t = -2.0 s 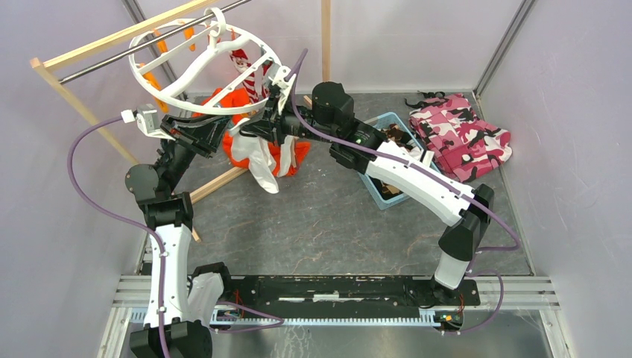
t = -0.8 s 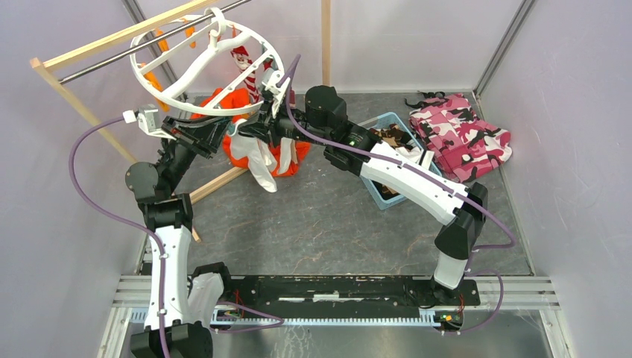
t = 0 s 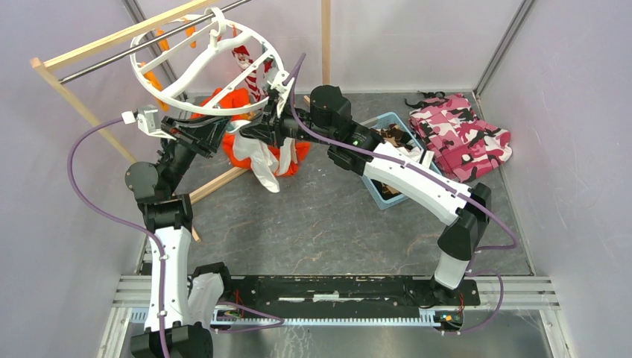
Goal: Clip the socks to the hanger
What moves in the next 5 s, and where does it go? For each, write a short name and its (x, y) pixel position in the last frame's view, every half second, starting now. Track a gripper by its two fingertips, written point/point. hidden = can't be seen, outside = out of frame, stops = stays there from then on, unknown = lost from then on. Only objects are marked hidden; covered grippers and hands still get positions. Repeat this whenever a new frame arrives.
white sock with black stripes: (258, 157) (242, 157) (242, 155) (243, 154) (245, 154) (238, 155) (232, 155) (231, 156) (228, 154) stops
plain white sock: (285, 147) (282, 146) (280, 144) (278, 141) (275, 141) (275, 142) (274, 142) (272, 144) (269, 144) (264, 145) (263, 145)
robot's left gripper: (223, 112)/(228, 114) (215, 115)/(232, 121) (213, 145)/(237, 151) (224, 173)/(247, 179) (223, 163)/(241, 166) (222, 164)/(241, 168) (218, 165)/(242, 167) (212, 170)/(237, 171) (196, 170)/(223, 168) (174, 183)/(201, 176) (174, 186)/(200, 178)
robot's right gripper: (241, 129)/(242, 127) (242, 139)/(246, 126) (291, 159)/(289, 134) (356, 158)/(362, 140) (388, 156)/(399, 141) (401, 160)/(407, 152) (399, 154)/(407, 141) (356, 170)/(356, 147) (282, 192)/(289, 168) (236, 168)/(250, 152) (249, 143)/(249, 143)

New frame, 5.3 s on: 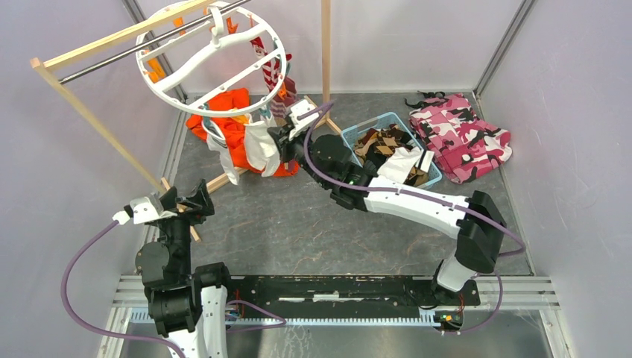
white round clip hanger: (210, 60) (218, 68) (226, 73) (233, 73) (229, 73) (227, 74) (226, 73) stops
white sock with black stripes: (222, 150) (282, 147) (304, 106) (306, 104) (300, 106) (305, 113) (297, 116) (301, 118) (296, 121) stops
white sock with black stripes: (403, 165) (403, 165) (403, 165) (403, 165) (403, 165) (403, 165) (403, 165) (403, 165) (403, 165) (402, 164) (400, 126)
plain white sock: (262, 145) (301, 112) (312, 87) (298, 90) (301, 89) (303, 94) (306, 93) (309, 96) (310, 97) stops
robot's left gripper: (176, 185)/(201, 178) (182, 178)/(207, 174) (192, 170)/(216, 170) (198, 166)/(221, 167) (205, 163)/(226, 164) (211, 163)/(230, 164) (218, 156)/(234, 157) (228, 151)/(240, 151) (250, 155)/(261, 155) (252, 156)/(262, 157) (257, 159)/(268, 162)
robot's right gripper: (269, 128)/(269, 128) (316, 96)/(316, 96) (324, 63)/(324, 63) (315, 54)/(315, 54) (316, 63)/(320, 61) (318, 69)/(324, 64) (328, 76)/(336, 68) (350, 102)/(358, 86) (398, 154)/(408, 138) (403, 152)/(403, 152) (413, 107)/(413, 107)

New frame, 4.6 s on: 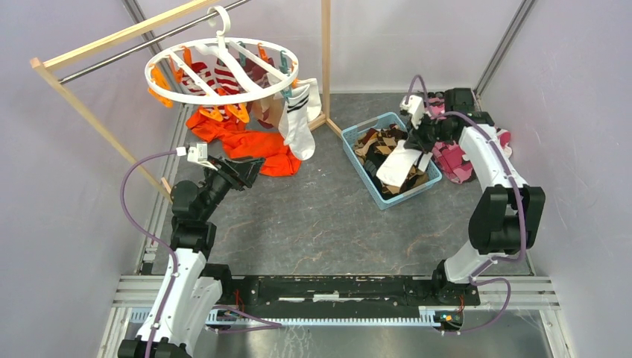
white sock with black stripes: (402, 163) (399, 116) (344, 179) (343, 184) (358, 205) (352, 217) (355, 222) (356, 228) (345, 221) (329, 211) (331, 214)
robot's left gripper: (252, 156)/(262, 157) (262, 162)/(274, 166) (307, 190)/(318, 204) (307, 184)/(323, 202) (293, 188)/(310, 209) (310, 201)/(325, 222) (335, 195)/(348, 218) (351, 210)/(353, 217) (341, 219)/(341, 219) (330, 211)/(330, 211) (330, 213)/(330, 213)
robot's right gripper: (405, 145)/(405, 145) (407, 107)/(407, 107) (352, 157)/(352, 157) (350, 163)/(350, 163) (359, 188)/(359, 188) (350, 206)/(350, 206) (348, 209)/(348, 209) (349, 211)/(349, 211) (349, 207)/(349, 207) (351, 201)/(343, 180) (354, 222)/(336, 200)

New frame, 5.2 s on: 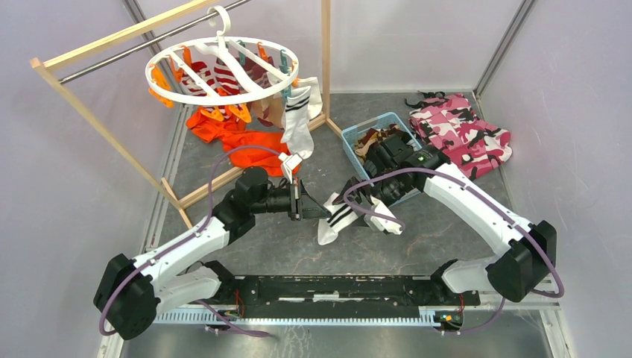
white sock with black stripes: (335, 218) (332, 211) (331, 209) (328, 212) (330, 216) (324, 209) (318, 203) stops
robot's left gripper: (331, 215)/(331, 215) (329, 209)/(329, 209) (328, 204)/(328, 204) (324, 202)/(324, 202) (322, 200)/(322, 199) (284, 183)/(292, 203) (292, 174)/(305, 202) (311, 177)/(323, 205) (309, 172)/(319, 192) (315, 184)/(315, 184) (311, 186)/(311, 186)
robot's right gripper: (351, 224)/(333, 205) (350, 221)/(332, 201) (334, 200)/(328, 192) (332, 204)/(332, 204) (330, 207)/(330, 207) (324, 196)/(324, 196) (317, 189)/(317, 189) (315, 188)/(315, 188) (318, 186)/(318, 186) (323, 191)/(319, 180) (320, 191)/(312, 166)

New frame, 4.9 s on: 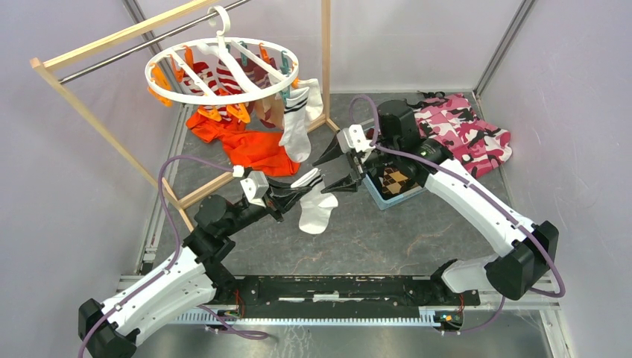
white sock with black stripes: (315, 202) (314, 199) (316, 197) (317, 192) (315, 188) (310, 186) (307, 187) (306, 192) (304, 197) (305, 202) (309, 207)
robot's left gripper: (311, 186)/(311, 186) (310, 185)/(310, 185) (300, 176)/(310, 190) (270, 164)/(288, 174) (234, 141)/(255, 137) (230, 129)/(255, 121) (230, 120)/(255, 113) (243, 164)/(243, 164) (299, 192)/(299, 192) (301, 185)/(301, 185) (256, 182)/(264, 182)
robot's right gripper: (321, 191)/(313, 166) (314, 186)/(309, 172) (312, 178)/(312, 178) (316, 169)/(316, 169) (310, 168)/(310, 168) (305, 164)/(305, 164) (304, 164)/(304, 164) (307, 172)/(307, 172) (297, 184)/(297, 184) (291, 194)/(291, 194) (305, 181)/(305, 181)

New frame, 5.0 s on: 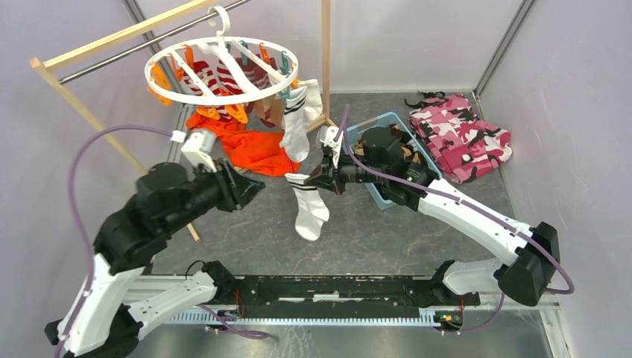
white round clip hanger: (221, 72) (221, 72) (221, 72) (221, 72) (222, 72) (222, 71) (224, 70) (225, 68) (228, 65) stops
white sock with black stripes: (309, 207) (311, 195) (311, 196) (310, 200) (311, 199) (311, 198) (305, 194) (299, 189) (285, 175) (276, 164) (276, 159)
robot's left gripper: (256, 182)/(265, 183) (229, 137)/(250, 131) (231, 124)/(253, 120) (235, 115)/(256, 111) (232, 109)/(250, 105) (231, 107)/(250, 102) (235, 105)/(245, 102) (240, 107)/(250, 105) (240, 110)/(249, 107) (244, 110)/(253, 107) (245, 108)/(254, 105)
robot's right gripper: (305, 181)/(305, 181) (306, 180)/(306, 180) (307, 179)/(307, 179) (307, 178)/(307, 178) (307, 178)/(307, 178) (307, 178)/(307, 178) (307, 179)/(307, 179) (294, 169)/(294, 169) (277, 145)/(277, 145) (276, 134)/(276, 134) (275, 131)/(275, 131)

